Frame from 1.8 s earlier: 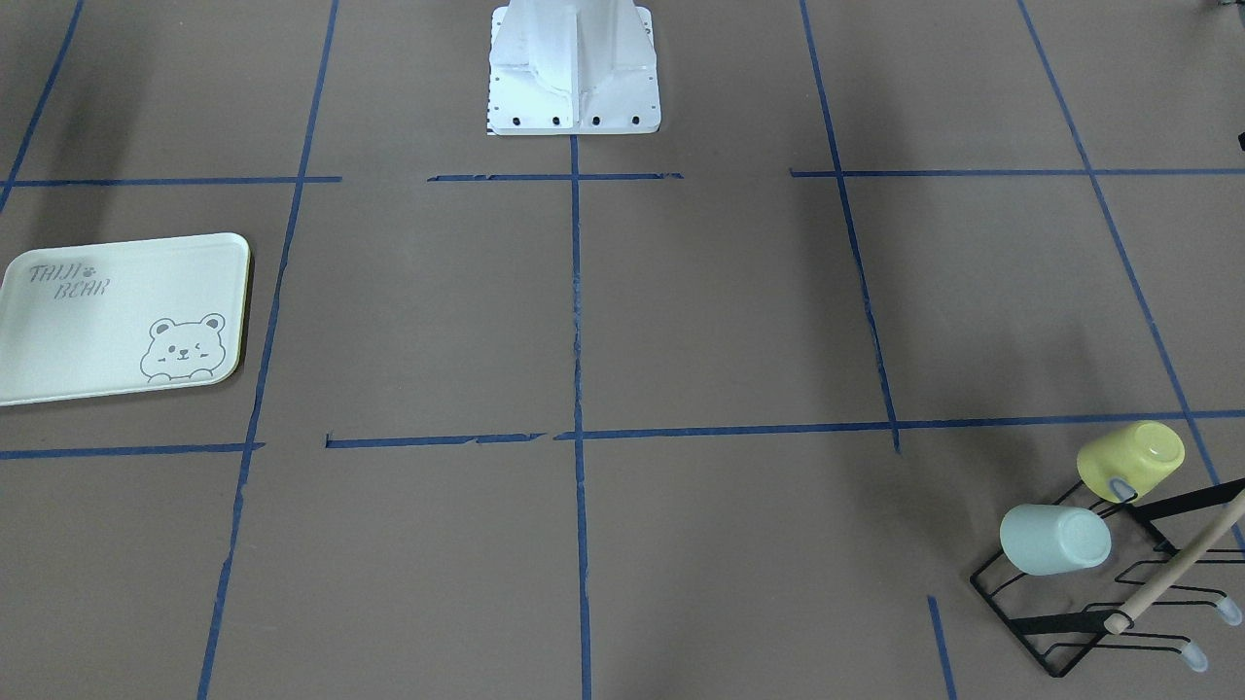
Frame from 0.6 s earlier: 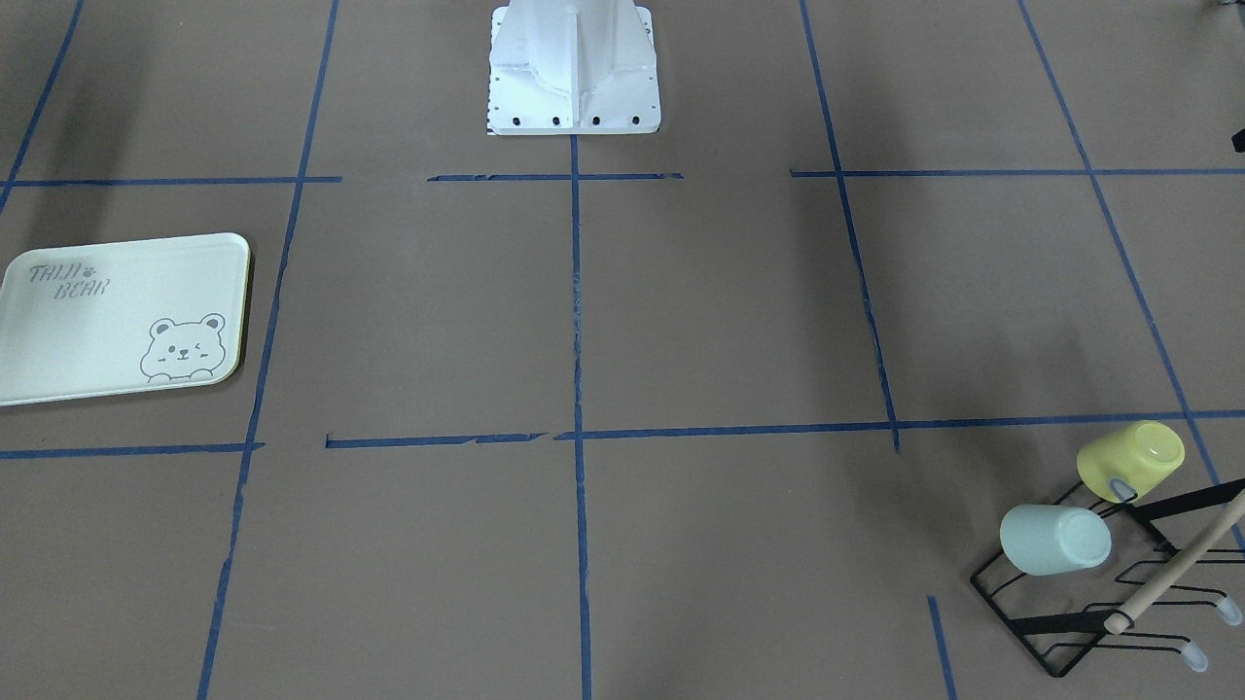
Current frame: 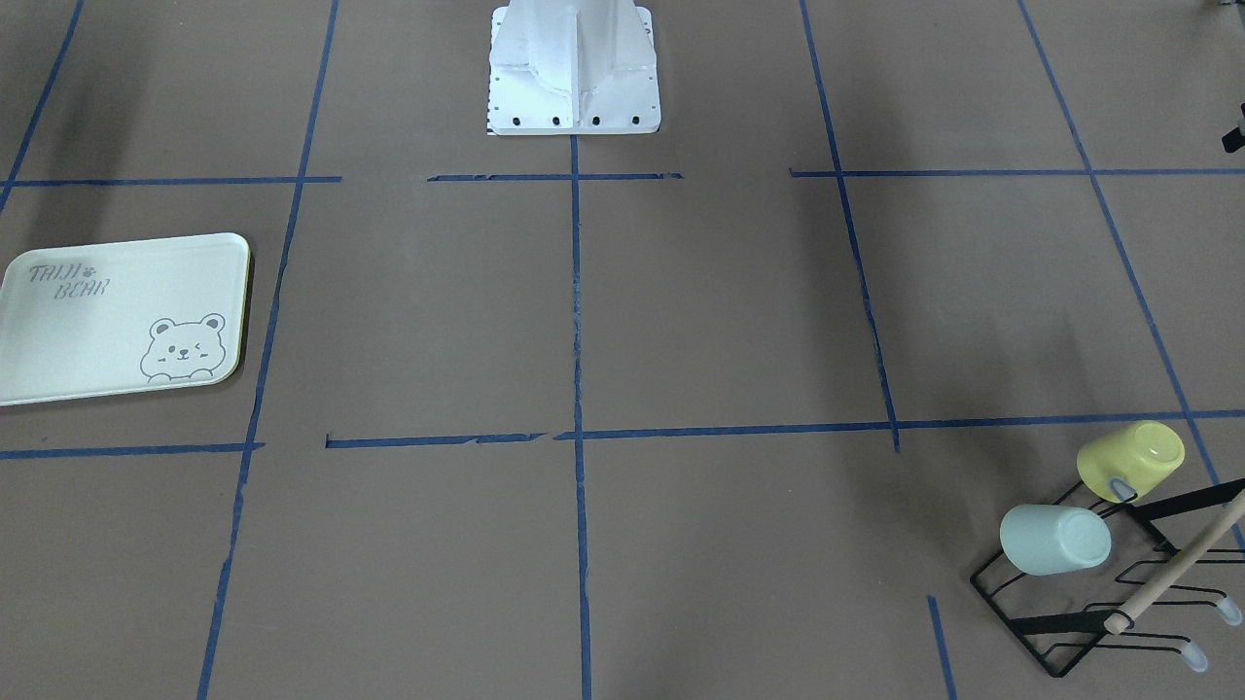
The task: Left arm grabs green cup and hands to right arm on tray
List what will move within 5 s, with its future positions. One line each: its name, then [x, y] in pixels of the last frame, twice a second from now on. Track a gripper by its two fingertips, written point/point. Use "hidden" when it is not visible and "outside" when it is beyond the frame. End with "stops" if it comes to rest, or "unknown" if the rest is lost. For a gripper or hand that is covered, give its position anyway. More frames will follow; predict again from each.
pale green cup: [1054, 539] [1054, 539] [1054, 539] [1054, 539] [1054, 539] [1054, 539] [1054, 539] [1054, 539] [1054, 539] [1070, 534] [1087, 528]
robot's left gripper: outside/[1226, 147] outside/[1222, 152] outside/[1186, 187] [1183, 279]/[1109, 272] [1142, 397]/[1060, 403] [1119, 470]/[1039, 486] [1117, 500]/[1039, 517] [1106, 512]/[1029, 530] [1102, 517]/[1027, 534] [1090, 518]/[1024, 533] [1110, 519]/[1055, 531]

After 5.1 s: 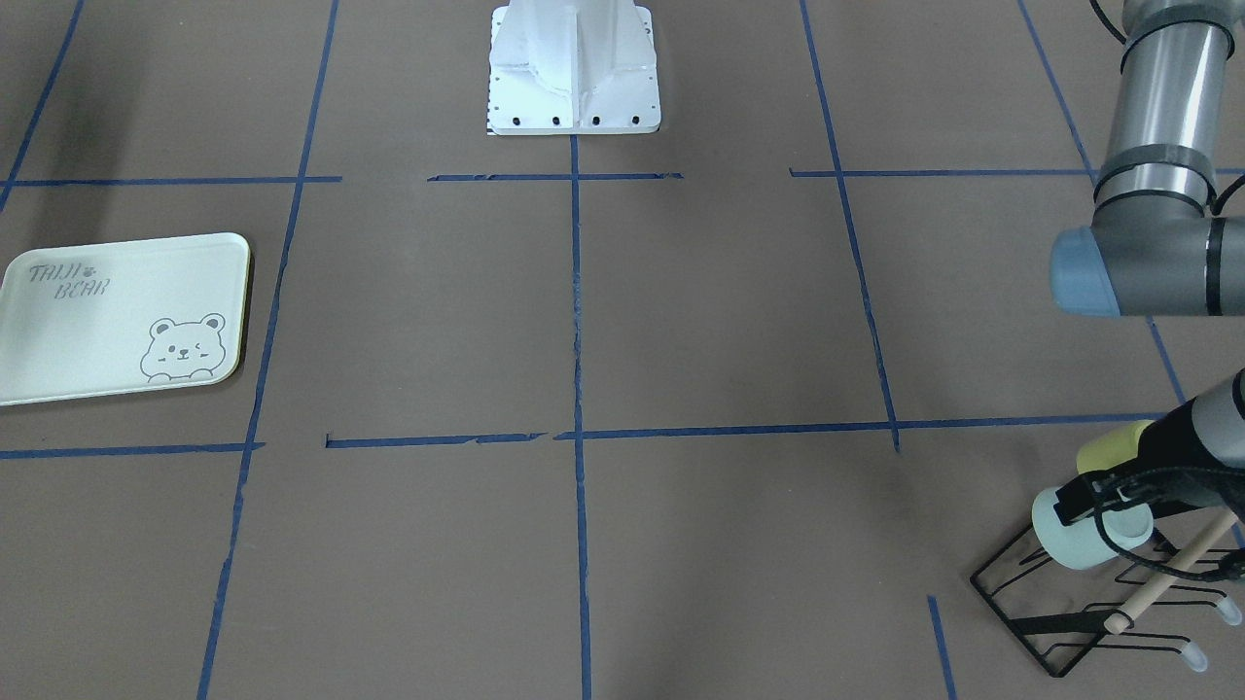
pale green cup: [1091, 527] [1077, 467] [1026, 415] [898, 375] [778, 334] [724, 275] [670, 217] [629, 158] [614, 100] [599, 46] [584, 30]
robot's left gripper: [1117, 504]/[1062, 516] [1126, 431]/[1067, 442] [1050, 377]/[994, 390] [883, 331]/[835, 344] [799, 316]/[756, 324] [725, 286]/[688, 285] [673, 222]/[644, 202] [644, 162]/[626, 131] [626, 99]/[617, 67] [608, 52]/[604, 19] [589, 32]/outside
robot's right gripper: outside outside outside [59, 219]/outside [213, 244]/[148, 274] [379, 196]/[332, 232] [427, 121]/[401, 168] [471, 29]/[473, 86] outside/[500, 54] outside/[517, 39] outside/[530, 28]

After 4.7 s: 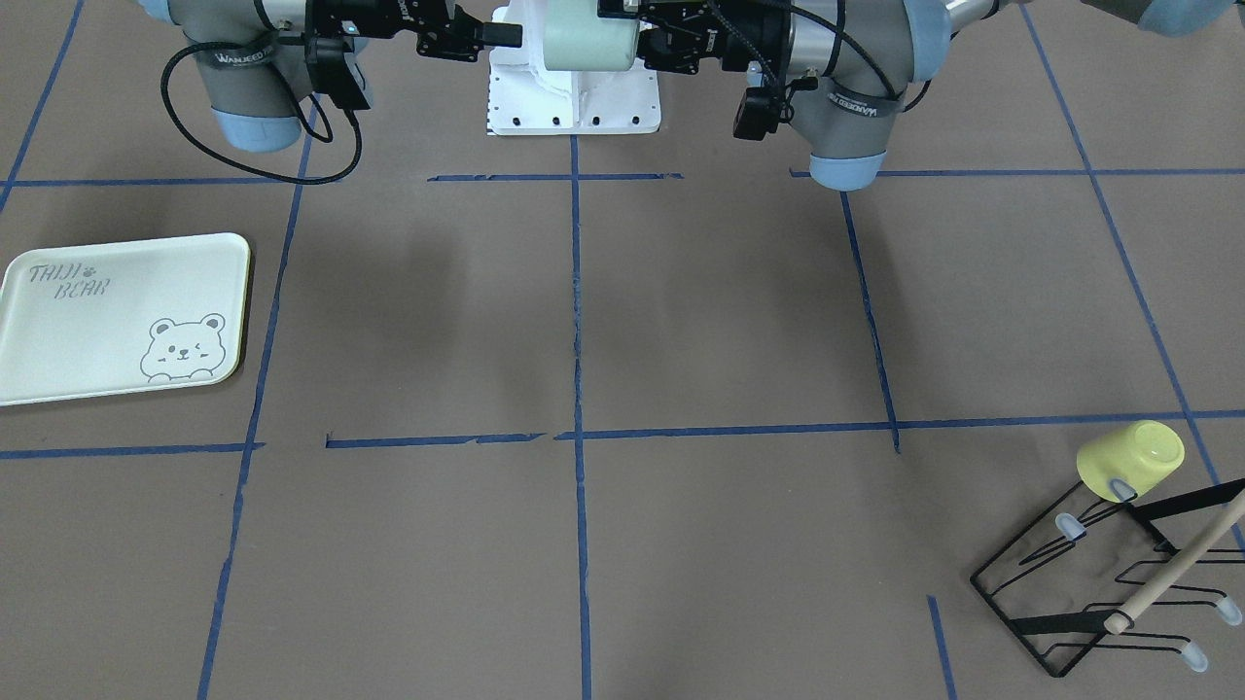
pale green cup: [589, 33] [580, 27] [575, 29] [575, 34] [570, 42] [538, 73] [506, 103] [377, 195] [246, 277] [151, 287] [55, 298]
robot's left gripper: [599, 41]/[596, 8] [585, 28]/outside [582, 31]/outside [582, 32]/outside [592, 45]/[598, 0] [596, 56]/[601, 13] [602, 63]/[607, 22] [603, 88]/[607, 48] [617, 184]/[600, 150] [670, 277]/[633, 258] [729, 327]/[678, 322]
robot's right gripper: outside/[522, 35] outside/[534, 26] outside/[547, 19] outside/[560, 16] [563, 7]/[563, 12] [556, 5]/[557, 9] [509, 57]/[509, 61] [376, 172]/[376, 175] [248, 268]/[247, 269] [118, 311]/[115, 312] [51, 295]/[48, 296]

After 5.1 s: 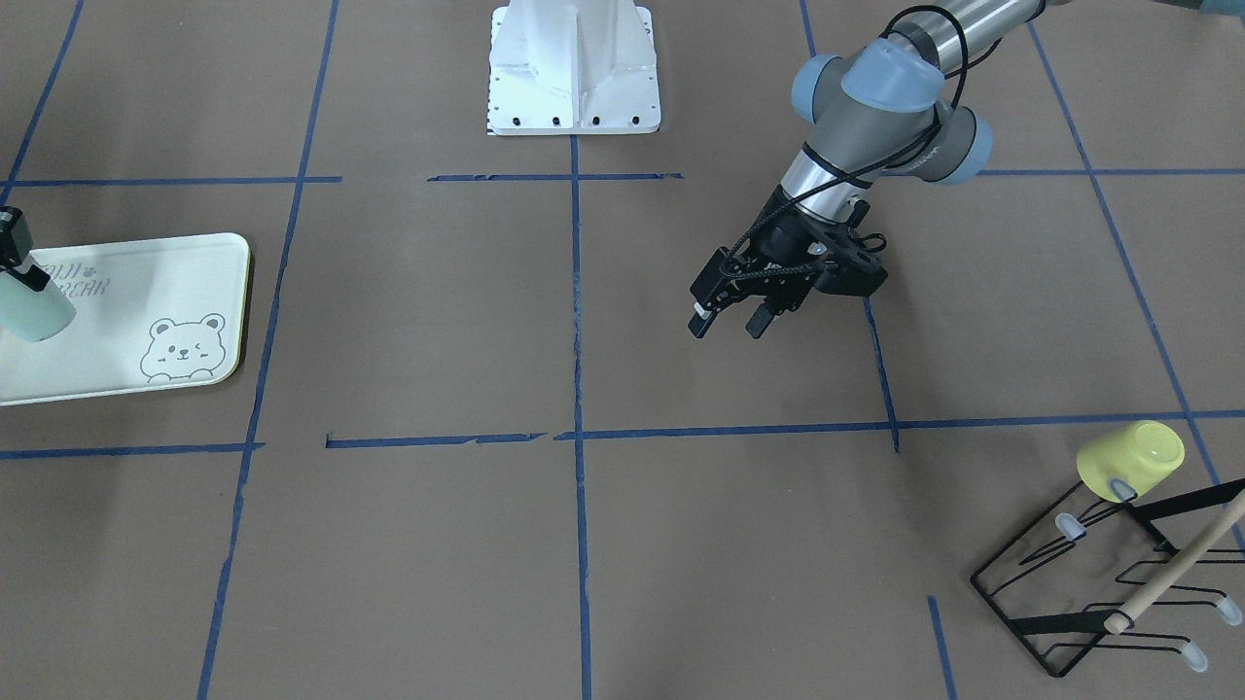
pale green cup: [27, 301] [48, 297] [68, 292] [88, 288] [90, 294] [91, 300] stops
robot's left gripper: [746, 333]/[693, 332] [831, 299]/[761, 301] [886, 259]/[811, 259] [888, 255]/[812, 255] [885, 254]/[809, 254] [882, 253]/[806, 253] [880, 252]/[805, 252] [878, 245]/[802, 244] [896, 234]/[819, 232] [999, 229]/[919, 220] [1173, 232]/[1093, 216]
robot's right gripper: [45, 287]/[42, 288] [71, 269]/[68, 270] [106, 274]/[103, 274] [111, 275]/[108, 275] [111, 289]/[108, 289] [114, 293]/[111, 293] [126, 288]/[106, 291] [142, 277]/[74, 288] [74, 244]/outside outside outside

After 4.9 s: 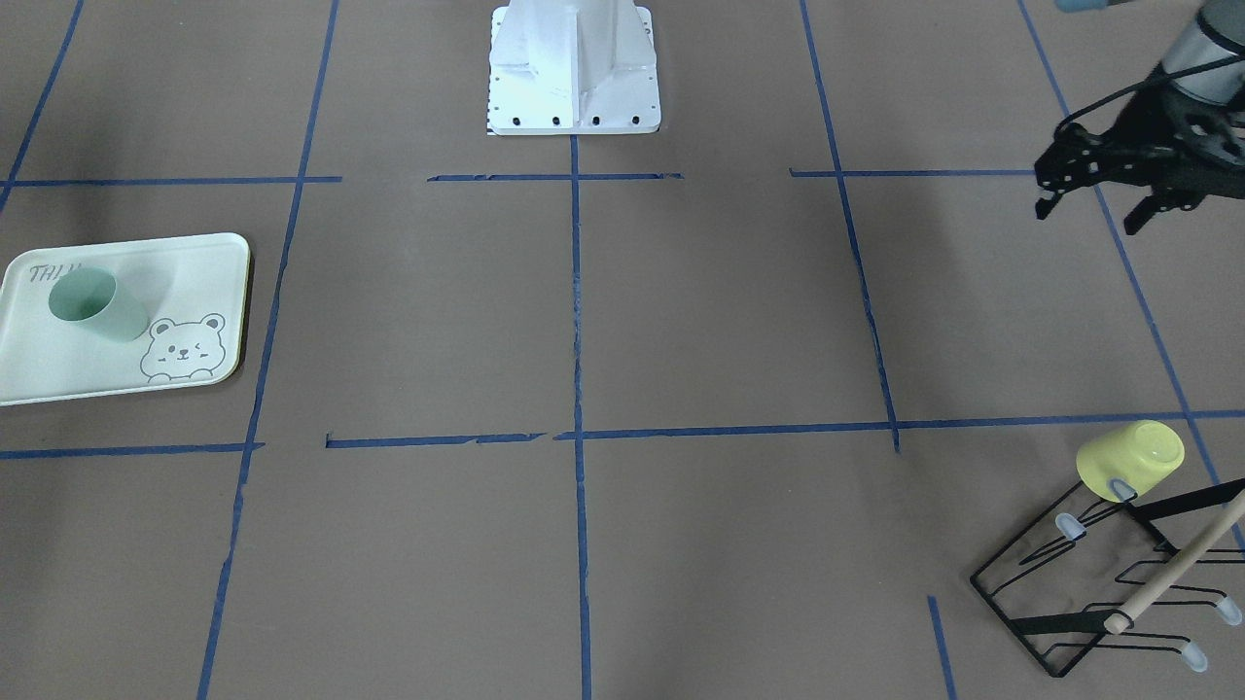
robot's left gripper: [1128, 230]/[1046, 216] [1241, 220]/[1167, 202] outside/[1223, 204] outside/[1243, 186] outside/[1243, 181] outside outside outside outside outside outside

